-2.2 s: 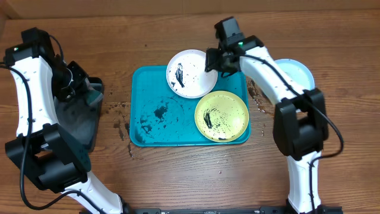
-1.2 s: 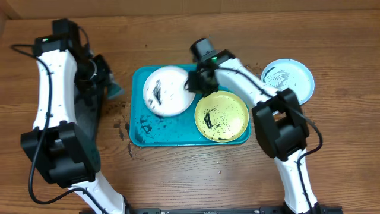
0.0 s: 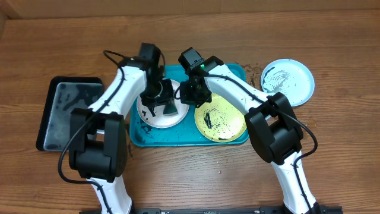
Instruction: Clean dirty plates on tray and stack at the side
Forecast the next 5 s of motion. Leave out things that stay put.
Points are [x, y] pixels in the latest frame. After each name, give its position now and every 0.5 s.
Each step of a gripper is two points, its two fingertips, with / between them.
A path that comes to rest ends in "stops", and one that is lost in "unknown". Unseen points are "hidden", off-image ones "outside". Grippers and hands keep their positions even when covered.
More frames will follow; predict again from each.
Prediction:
white plate: [163, 103] [163, 104] [163, 106] [162, 107] [162, 108] [161, 108] [161, 108] [161, 109] [162, 104] [155, 95] [152, 85]
green sponge: [170, 108] [165, 110] [156, 109] [161, 103] [158, 107] [151, 108] [149, 110] [148, 118] [134, 94] [99, 95] [73, 100]
robot's left gripper: [167, 103]/[167, 103] [160, 106]/[161, 106] [140, 113]/[140, 113] [164, 91]/[164, 91] [155, 101]/[155, 101] [134, 108]/[134, 108] [163, 99]/[163, 99] [142, 114]/[142, 114] [133, 87]/[133, 87] [79, 88]/[80, 88] [65, 96]/[65, 95]
robot's right gripper: [189, 105]/[189, 105] [190, 106]/[190, 106] [188, 108]/[188, 108] [188, 108]/[188, 108] [189, 108]/[189, 108] [187, 109]/[187, 109] [188, 108]/[188, 108] [188, 108]/[188, 108] [188, 104]/[188, 104] [185, 79]/[185, 79] [160, 71]/[160, 71]

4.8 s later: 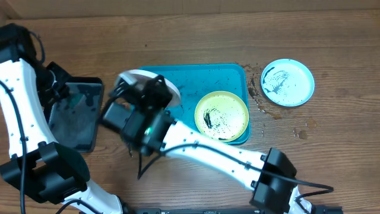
white plate: [149, 89] [156, 78] [169, 92] [218, 87] [267, 83] [287, 81] stops
robot's right gripper: [165, 75]/[165, 75] [163, 68]/[163, 68] [183, 78]/[183, 78] [283, 63]/[283, 63] [317, 90]/[317, 90] [286, 84]/[297, 90] [241, 99]/[252, 99] [241, 114]/[250, 114] [242, 114]/[250, 113] [241, 115]/[249, 115] [240, 119]/[248, 119]

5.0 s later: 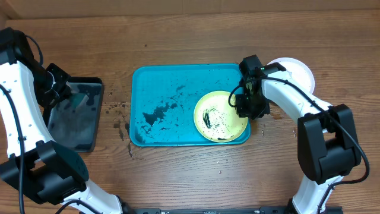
yellow plate: [220, 117] [211, 115] [201, 114] [190, 112] [188, 111] [189, 110] [188, 111] [185, 110] [186, 110] [187, 110] [189, 108]
green sponge: [78, 100] [79, 100] [107, 97] [143, 92] [167, 99] [183, 108] [188, 113] [176, 113] [174, 113] [185, 118] [187, 116]
robot's left gripper: [70, 95]/[70, 94] [70, 95]/[70, 94] [78, 91]/[78, 91] [137, 79]/[137, 79] [166, 93]/[166, 92] [184, 103]/[185, 103] [187, 111]/[187, 111] [160, 108]/[160, 108] [180, 109]/[180, 109] [193, 118]/[193, 118] [167, 111]/[167, 111]
robot's right gripper: [240, 119]/[248, 119] [235, 115]/[240, 115] [223, 114]/[223, 114] [209, 116]/[209, 116] [216, 115]/[216, 115] [214, 116]/[214, 116] [214, 116]/[214, 116] [211, 115]/[211, 115] [215, 114]/[215, 114] [216, 114]/[216, 114] [210, 115]/[210, 115]

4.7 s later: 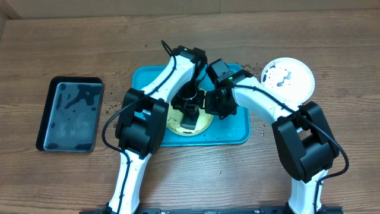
yellow plate: [188, 111] [190, 107] [192, 104] [190, 105] [184, 110] [185, 105] [187, 100] [188, 94] [190, 87] [192, 84] [238, 80]
green sponge: [189, 120] [185, 113] [184, 107] [193, 109] [165, 111] [119, 106] [74, 101] [56, 100] [57, 102] stops
robot's left gripper: [186, 117]/[187, 117] [165, 107]/[165, 107] [186, 101]/[186, 101] [199, 103]/[199, 103] [160, 106]/[161, 106] [136, 79]/[137, 79] [64, 83]/[64, 83] [47, 101]/[47, 100] [49, 99]/[49, 99] stops
robot's right gripper: [213, 114]/[213, 114] [210, 114]/[210, 114] [217, 113]/[217, 113] [217, 113]/[217, 113] [210, 115]/[210, 115] [213, 113]/[213, 113] [212, 84]/[212, 84] [199, 74]/[199, 74] [191, 67]/[191, 67] [212, 72]/[212, 72] [268, 73]/[268, 73]

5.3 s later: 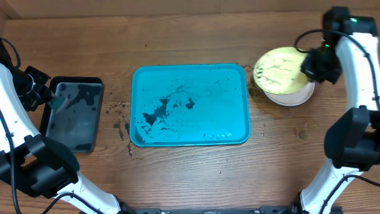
yellow plate: [283, 71] [288, 81] stops
green sponge: [58, 103] [62, 101] [68, 100] [77, 109] [84, 116] [80, 113] hidden hidden [78, 111] stops
robot's left gripper: [50, 98]/[50, 98] [52, 96]/[53, 96] [59, 95]/[59, 95] [68, 104]/[68, 104] [73, 116]/[77, 111] [53, 120]/[64, 102] [61, 89]/[75, 71] [111, 90]/[132, 86] [94, 130]/[129, 122] [95, 136]/[129, 126] [95, 136]/[129, 126]
robot's right gripper: [311, 84]/[311, 84] [302, 85]/[323, 98] [253, 82]/[277, 93] [211, 90]/[239, 94] [211, 89]/[240, 92] [231, 89]/[264, 91] [282, 123]/[321, 129] [289, 141]/[326, 148] [285, 139]/[322, 145] [285, 139]/[322, 145] [287, 125]/[323, 132]

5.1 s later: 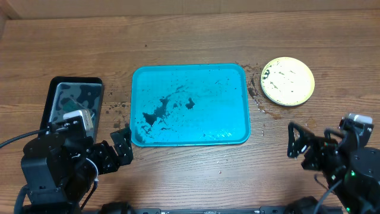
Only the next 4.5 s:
robot's left gripper: [95, 136]/[129, 126] [95, 136]/[129, 126] [95, 136]/[129, 126] [95, 136]/[129, 126] [95, 136]/[129, 126] [96, 137]/[131, 128] [106, 124]/[140, 125] [105, 117]/[138, 118] [99, 127]/[131, 123] [98, 129]/[130, 124]
robot's right gripper: [288, 114]/[323, 120] [272, 113]/[304, 108] [268, 120]/[299, 114] [267, 123]/[298, 118] stops

